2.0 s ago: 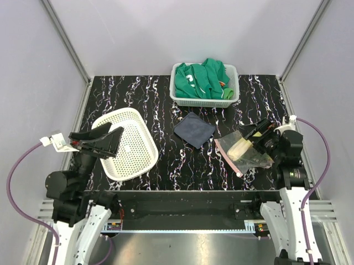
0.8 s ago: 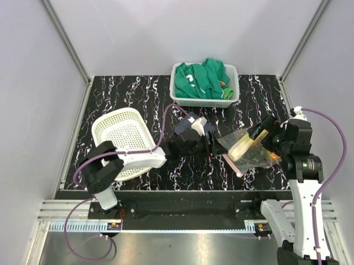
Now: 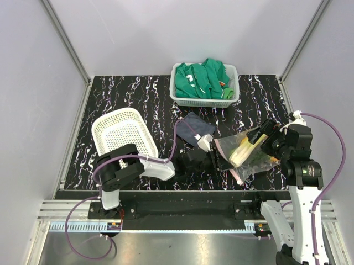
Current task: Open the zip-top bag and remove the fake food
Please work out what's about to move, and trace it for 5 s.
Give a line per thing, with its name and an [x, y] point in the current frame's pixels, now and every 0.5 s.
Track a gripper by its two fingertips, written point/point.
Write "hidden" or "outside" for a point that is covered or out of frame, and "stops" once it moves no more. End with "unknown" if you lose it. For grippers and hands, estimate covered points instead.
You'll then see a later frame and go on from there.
clear zip-top bag: [247, 153] [247, 152] [247, 146] [247, 136] [249, 132] [249, 134] [249, 136] [248, 138] [248, 139] stops
toy celery stalk: [247, 149] [246, 148] [248, 142] [249, 133] [248, 131] [248, 133] [246, 134] [243, 134] stops
toy pineapple: [267, 156] [267, 155] [265, 151] [262, 146] [263, 144] [264, 144] [264, 142] stops
robot's left gripper: [227, 167]/[233, 166] [231, 169]/[236, 168] [239, 160]/[239, 160] [235, 139]/[235, 139] [240, 138]/[240, 138] [240, 142]/[240, 142] [237, 143]/[237, 143] [231, 153]/[235, 149] [235, 158]/[238, 154] [237, 155]/[239, 153] [238, 154]/[238, 154]
robot's right gripper: [248, 134]/[264, 143] [248, 134]/[264, 144] [246, 135]/[260, 147] [245, 143]/[252, 156] [243, 150]/[245, 159] [244, 146]/[245, 153] [243, 148]/[243, 148] [243, 145]/[243, 145] [242, 146]/[242, 146] stops

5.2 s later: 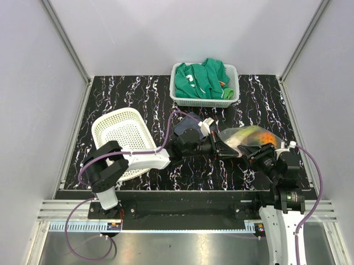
clear zip-top bag: [250, 141] [249, 145] [249, 144] [248, 144] [250, 145] [250, 147] [248, 146] [248, 146] [249, 147] [249, 148] [245, 147]
toy celery stalk: [241, 137] [239, 139] [238, 139] [237, 139] [238, 141] [238, 142] [237, 141] [237, 142] [237, 142] [238, 144] [245, 145]
toy pineapple: [263, 140] [262, 142] [261, 143] [261, 144] [262, 144] [262, 145] [261, 146] [261, 146] [261, 146] [263, 149] [263, 157]
green toy fruit: hidden hidden hidden hidden hidden [228, 158] [227, 156] [227, 156] [227, 156] [226, 156] [230, 147]
robot's left gripper: [238, 154]/[238, 154] [235, 157]/[235, 157] [234, 157]/[234, 157] [233, 158]/[233, 158] [232, 157]/[232, 157] [230, 157]/[230, 157] [231, 155]/[231, 155] [233, 159]/[233, 159] [232, 159]/[232, 158] [222, 154]/[222, 153] [215, 132]/[215, 132]
robot's right gripper: [239, 146]/[240, 150] [238, 151]/[239, 160] [236, 154]/[236, 162] [236, 156]/[236, 156] [239, 154]/[239, 154] [239, 159]/[239, 159] [236, 154]/[239, 162] [235, 157]/[236, 158] [236, 159]/[236, 159] [238, 162]/[238, 162] [243, 164]/[243, 164]

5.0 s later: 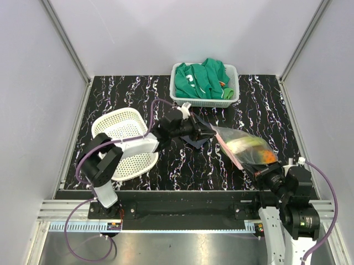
clear zip-top bag: [245, 147] [246, 149] [244, 149] [234, 147] [239, 152] [245, 151] [246, 151] [246, 150] [243, 151] [243, 153] [243, 155]
toy celery stalk: [245, 145] [247, 146] [245, 145] [236, 142] [235, 145] [240, 147] [241, 148] [242, 148] [240, 150] [237, 152] [237, 152]
toy pineapple: [263, 157] [264, 160] [262, 160] [251, 155] [252, 158] [256, 155] [258, 155] [258, 155] [254, 154] [253, 156] [253, 157]
green toy fruit: [230, 147] [232, 146] [231, 143] [223, 136] [225, 141] [230, 142] [232, 141] [234, 140] [229, 148] [227, 150] hidden
orange toy fruit: hidden hidden hidden [233, 133] [231, 136] hidden hidden hidden [232, 142] [232, 141] hidden
robot's left gripper: [215, 132]/[215, 132] [213, 128]/[213, 128] [213, 123]/[213, 123] [209, 117]/[209, 117] [220, 124]/[220, 124] [225, 119]/[225, 119] [226, 119]/[226, 118] [227, 119]/[227, 119] [216, 124]/[224, 125] [236, 148]/[237, 148] [231, 153]/[240, 160]
robot's right gripper: [243, 164]/[243, 164] [244, 169]/[244, 169] [242, 172]/[242, 172] [240, 162]/[249, 170] [234, 145]/[248, 148] [229, 144]/[239, 143] [236, 143]/[242, 142] [244, 143]/[244, 143] [246, 138]/[246, 138] [241, 140]/[241, 140] [241, 142]/[241, 142]

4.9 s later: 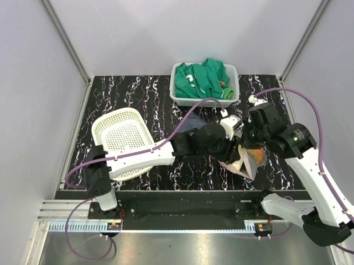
clear zip-top bag: [243, 155] [242, 160] [243, 160] [239, 161] [237, 159] stops
toy celery stalk: [238, 152] [232, 153] [231, 152] [233, 154] [229, 154] [202, 156] [149, 130] [121, 123] [125, 135] [127, 142] [126, 141]
robot's left gripper: [232, 153]/[240, 158] [222, 164]/[236, 173] [218, 170]/[230, 177] [224, 171]/[224, 171] [221, 165]/[224, 167] [181, 176]/[184, 179] [139, 157]/[144, 158] [125, 145]/[130, 144] [134, 153]/[139, 152] [162, 149]/[169, 149] [228, 154]/[228, 155]
robot's right gripper: [241, 142]/[241, 142] [239, 149]/[239, 149] [236, 152]/[236, 152] [236, 154]/[236, 154] [236, 151]/[236, 151] [238, 150]/[238, 150] [238, 150]/[238, 150] [238, 150]/[238, 150] [238, 150]/[238, 150] stops

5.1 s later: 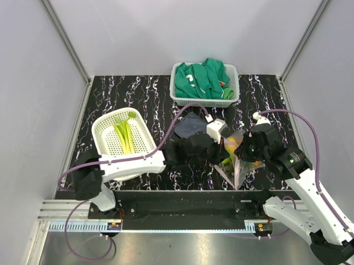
clear zip-top bag: [237, 158] [237, 159] [239, 156] [238, 158] [238, 161] [238, 159] [235, 158] [242, 159] [243, 153] [242, 153] [237, 154]
toy pineapple: [249, 160] [250, 160] [250, 162] [250, 163] [251, 164] [250, 163] [240, 146] [241, 151] [239, 147] [240, 145] [235, 149]
green toy fruit: [225, 157] [226, 158] hidden [228, 155] [230, 155] hidden hidden [240, 164] [244, 167] [240, 165] [234, 164]
orange toy fruit: [232, 146] [233, 145] [237, 144] [239, 144] [239, 145] [241, 145] hidden [251, 161] [253, 166] [251, 166] hidden
yellow toy fruit: [232, 141] [233, 141] [239, 139] [241, 140] [241, 141] [242, 142] hidden hidden [253, 173] [251, 173] hidden
robot's left gripper: [229, 155]/[229, 155] [226, 155]/[226, 156] [215, 153]/[227, 158] [215, 154]/[227, 158] [230, 165]/[236, 168] [236, 167]/[236, 167] [236, 159]/[236, 159] [237, 161]/[237, 161] [226, 151]/[226, 151] [232, 139]/[232, 139] [230, 162]/[230, 162]
robot's right gripper: [236, 152]/[236, 152] [234, 154]/[234, 154] [234, 160]/[234, 160] [230, 159]/[230, 159] [231, 160]/[231, 160] [231, 161]/[231, 161] [239, 157]/[239, 157] [249, 143]/[249, 143] [253, 149]/[253, 149] [251, 150]/[251, 150] [252, 145]/[252, 145]

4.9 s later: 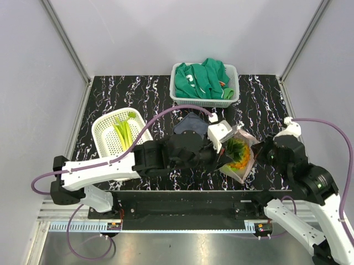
clear zip-top bag: [238, 155] [233, 150] [244, 147] [247, 149] [248, 152] [241, 154] [235, 158] [225, 163] [221, 166] stops
toy pineapple: [237, 153] [231, 136] [153, 115] [144, 124] [137, 132] [132, 131] stops
green toy fruit: [235, 165] [230, 162] [234, 161] [240, 164] [245, 167] [241, 166] [235, 167] [222, 169] [215, 171] hidden hidden
orange toy fruit: hidden [240, 161] [242, 156] [248, 158] [253, 161] [253, 164] [247, 165] [233, 166] [225, 166] stops
yellow toy fruit: hidden [240, 170] [242, 171] [249, 173] [255, 175] [255, 174] [249, 174] [236, 176] [228, 176] [227, 173] [226, 173]
brown toy fruit: hidden hidden [242, 144] [247, 146] [251, 148] hidden hidden hidden hidden hidden hidden
robot's left gripper: [233, 159]/[233, 159] [226, 139]/[226, 139] [153, 122]/[153, 122] [143, 147]/[143, 147] [144, 139]/[159, 139] [227, 144]/[229, 145] [227, 150]/[228, 151] [216, 157]/[216, 157] [214, 166]/[217, 168] [210, 164]/[220, 167] [221, 163]/[224, 164]
robot's right gripper: [253, 146]/[253, 146] [249, 142]/[249, 142] [261, 142]/[261, 142] [268, 142]/[268, 142] [258, 142]/[258, 142] [238, 146]/[238, 146] [228, 146]/[228, 146] [223, 150]/[223, 150] [233, 158]/[233, 158] [233, 161]/[233, 161] [232, 160]/[232, 160]

